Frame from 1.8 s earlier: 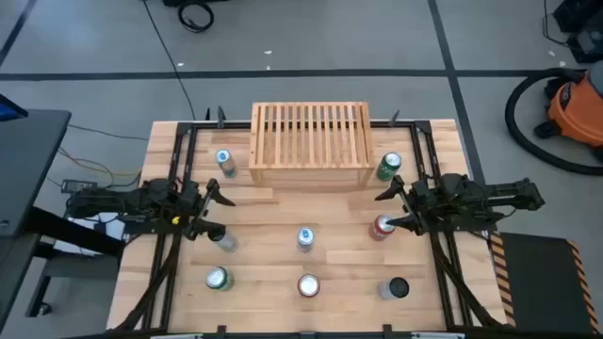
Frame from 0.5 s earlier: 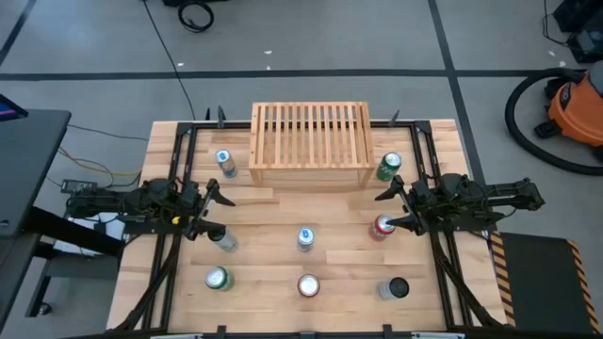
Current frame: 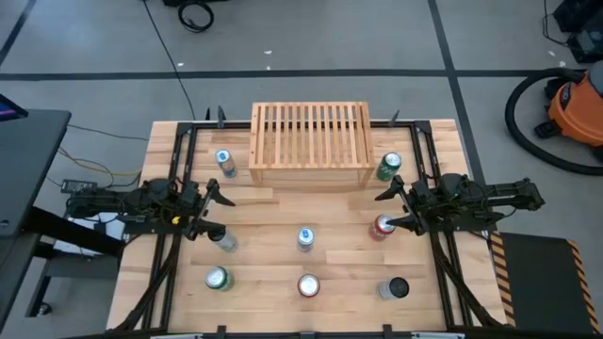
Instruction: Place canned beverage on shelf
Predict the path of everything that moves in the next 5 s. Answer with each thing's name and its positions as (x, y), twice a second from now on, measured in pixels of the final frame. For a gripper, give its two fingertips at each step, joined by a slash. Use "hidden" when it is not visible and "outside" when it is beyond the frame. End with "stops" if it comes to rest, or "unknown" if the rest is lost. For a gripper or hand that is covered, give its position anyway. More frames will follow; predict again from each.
robot's left gripper: (236, 206)/(227, 227) (236, 200)/(227, 220) (237, 188)/(232, 212) (237, 187)/(232, 209) (235, 185)/(230, 207) (233, 178)/(232, 202) (224, 161)/(230, 184) (218, 141)/(233, 159) (215, 142)/(233, 153) (216, 151)/(234, 161) (218, 154)/(235, 164)
robot's right gripper: (386, 222)/(374, 199) (386, 222)/(374, 199) (386, 222)/(375, 199) (386, 222)/(375, 199) (385, 221)/(374, 198) (388, 209)/(379, 186) (388, 200)/(382, 174) (388, 196)/(382, 172) (388, 198)/(381, 175) stops

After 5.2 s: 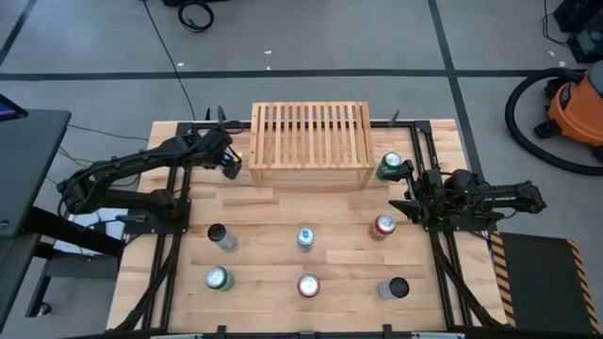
slim blue and silver can: (226, 163) (226, 163) (227, 153) (229, 135) (244, 111) (261, 105) (263, 109) stops
robot's left gripper: (219, 154)/(234, 164) (220, 155)/(232, 163) (220, 151)/(232, 158) (218, 120)/(232, 126) (233, 99)/(247, 106) (254, 94)/(267, 103) (257, 98)/(270, 106) (257, 100)/(270, 108) (257, 99)/(271, 109) (258, 97)/(272, 107) (260, 89)/(275, 99)

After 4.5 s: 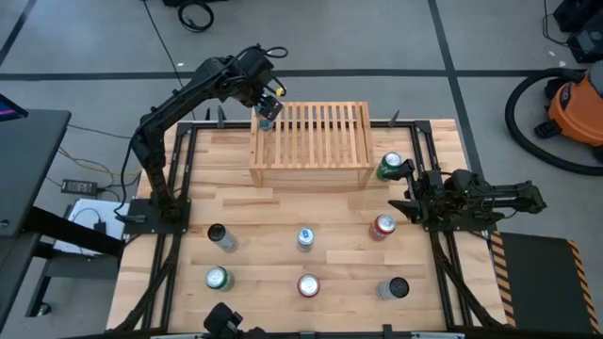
green soda can: (388, 167) (388, 167) (388, 167) (388, 167) (388, 167) (388, 167) (388, 167) (388, 167) (389, 166) (393, 164) (402, 144)
robot's left gripper: (258, 97)/(272, 107) (260, 89)/(275, 99) (263, 74)/(276, 86) (265, 100)/(275, 117) (259, 115)/(268, 132) (241, 113)/(250, 130) stops
robot's right gripper: (388, 201)/(382, 175) (388, 201)/(382, 175) (391, 187)/(387, 163) (392, 173)/(397, 149) (397, 168)/(406, 143) (392, 165)/(410, 151) (386, 162)/(405, 153) (382, 167)/(402, 157) (384, 167)/(399, 160) (388, 167)/(403, 159) (399, 147)/(414, 137)

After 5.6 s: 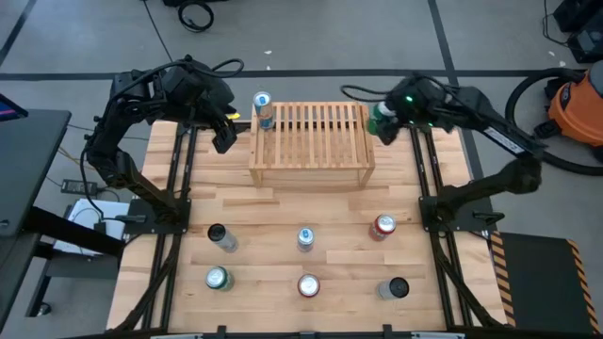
green soda can: (381, 118) (343, 113) (328, 118) (325, 118) stops
robot's left gripper: (236, 112)/(246, 129) (236, 112)/(246, 129) (245, 113)/(256, 128) (245, 112)/(255, 127) (244, 113)/(255, 128) (243, 114)/(254, 129) (251, 106)/(260, 123) (270, 111)/(276, 129) (285, 104)/(293, 121) (312, 90)/(323, 103) (321, 99)/(332, 112)
robot's right gripper: (375, 121)/(390, 107) (339, 116)/(352, 101) (325, 122)/(335, 106) (318, 123)/(329, 108) (319, 124)/(329, 107) (318, 127)/(328, 109) (330, 117)/(341, 97) (351, 110)/(363, 89) (369, 110)/(381, 90) (376, 117)/(388, 96) (376, 117)/(388, 96)

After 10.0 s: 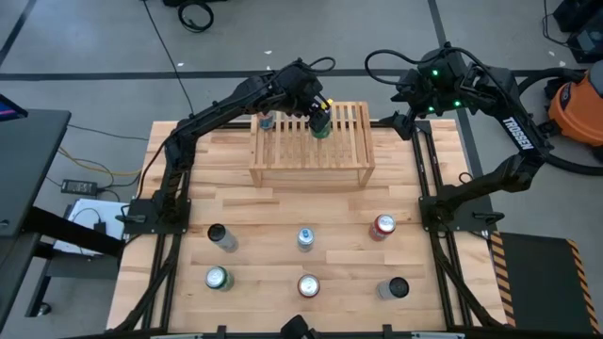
robot's left gripper: (315, 104)/(325, 115) (315, 105)/(326, 116) (318, 107)/(327, 121) (317, 106)/(327, 120) (318, 105)/(328, 118) (318, 105)/(328, 118) (318, 105)/(328, 118) (318, 104)/(327, 117) (317, 107)/(328, 122) (316, 110)/(329, 128) (319, 110)/(332, 128)
robot's right gripper: (378, 123)/(390, 102) (378, 123)/(390, 102) (378, 123)/(390, 102) (374, 116)/(386, 96) (368, 106)/(381, 85) stops

